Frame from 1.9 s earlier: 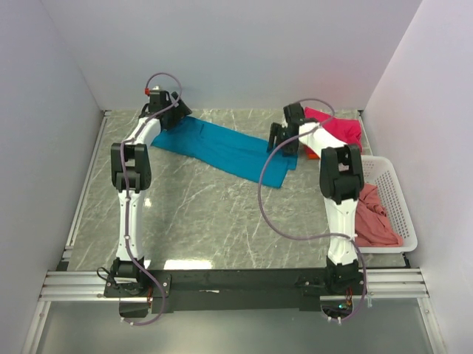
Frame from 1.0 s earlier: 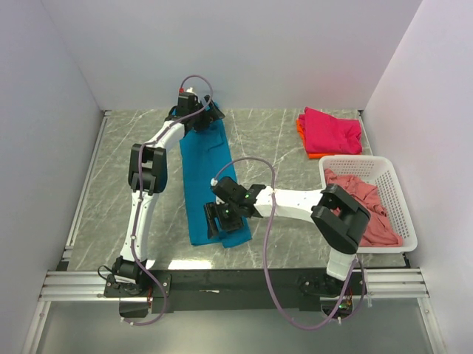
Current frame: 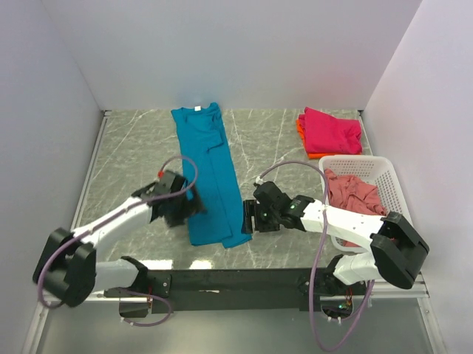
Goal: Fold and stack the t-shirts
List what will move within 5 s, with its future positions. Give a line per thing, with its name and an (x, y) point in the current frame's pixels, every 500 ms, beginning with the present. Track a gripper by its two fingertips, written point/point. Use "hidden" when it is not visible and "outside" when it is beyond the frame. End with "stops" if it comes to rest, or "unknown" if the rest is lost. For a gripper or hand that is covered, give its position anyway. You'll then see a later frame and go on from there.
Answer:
teal t-shirt: (211, 177) (211, 177) (210, 174) (209, 170) (208, 166) (208, 163) (207, 160) (207, 157) stops
robot's left gripper: (186, 221)/(207, 210) (185, 240)/(199, 232) (196, 243)/(196, 243) (191, 252)/(191, 252) (191, 208)/(191, 208) (187, 176)/(187, 176) (186, 166)/(186, 166) (178, 168)/(196, 156) (177, 198)/(196, 184) (182, 206)/(193, 198) (185, 197)/(188, 194)
robot's right gripper: (242, 231)/(259, 229) (243, 234)/(256, 234) (246, 239)/(248, 240) (248, 250)/(248, 250) (233, 199)/(233, 199) (230, 169)/(230, 169) (227, 159)/(227, 159) (219, 155)/(229, 155) (234, 183)/(247, 184) (237, 195)/(247, 196) (232, 192)/(240, 193)

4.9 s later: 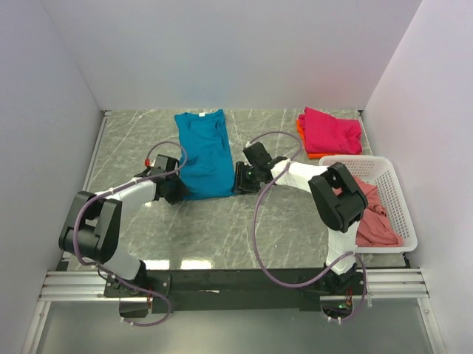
teal t-shirt: (206, 156) (207, 161) (210, 174) (212, 173) (212, 160) (212, 157) (213, 152) stops
robot's left gripper: (183, 198)/(189, 193) (188, 196)/(188, 196) (185, 215)/(185, 215) (182, 197)/(182, 197) (180, 155)/(180, 155) (182, 137)/(182, 137) (186, 129)/(189, 127) (173, 140)/(191, 128) (171, 171)/(188, 156) (169, 174)/(186, 159) (169, 174)/(187, 159)
robot's right gripper: (232, 192)/(241, 193) (233, 196)/(233, 196) (238, 218)/(238, 218) (241, 205)/(241, 205) (244, 155)/(244, 155) (240, 139)/(240, 139) (236, 127)/(238, 127) (235, 139)/(248, 142) (226, 152)/(238, 154) (228, 156)/(241, 158) (230, 155)/(230, 155)

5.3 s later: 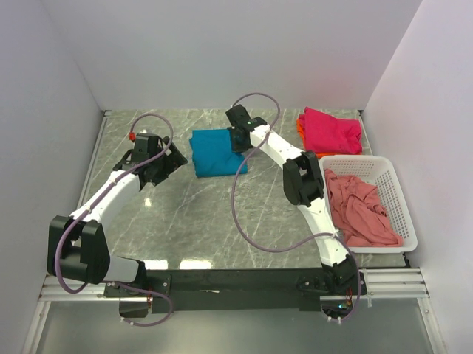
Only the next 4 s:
teal t-shirt: (218, 153) (264, 140) (297, 128) (307, 124) (308, 120) (320, 123) (327, 125) stops
robot's left gripper: (168, 175)/(186, 160) (165, 177)/(184, 162) (163, 179)/(182, 164) (163, 179)/(182, 164) (163, 179)/(182, 164) (164, 178)/(182, 163) (163, 176)/(182, 161) (160, 165)/(179, 149) (158, 166)/(176, 149)
robot's right gripper: (238, 151)/(238, 151) (281, 130)/(281, 130) (305, 115)/(305, 115) (313, 111)/(313, 111) (321, 104)/(321, 104) (340, 110)/(340, 110) (347, 122)/(354, 121) (342, 110)/(363, 112) (306, 157)/(328, 166)

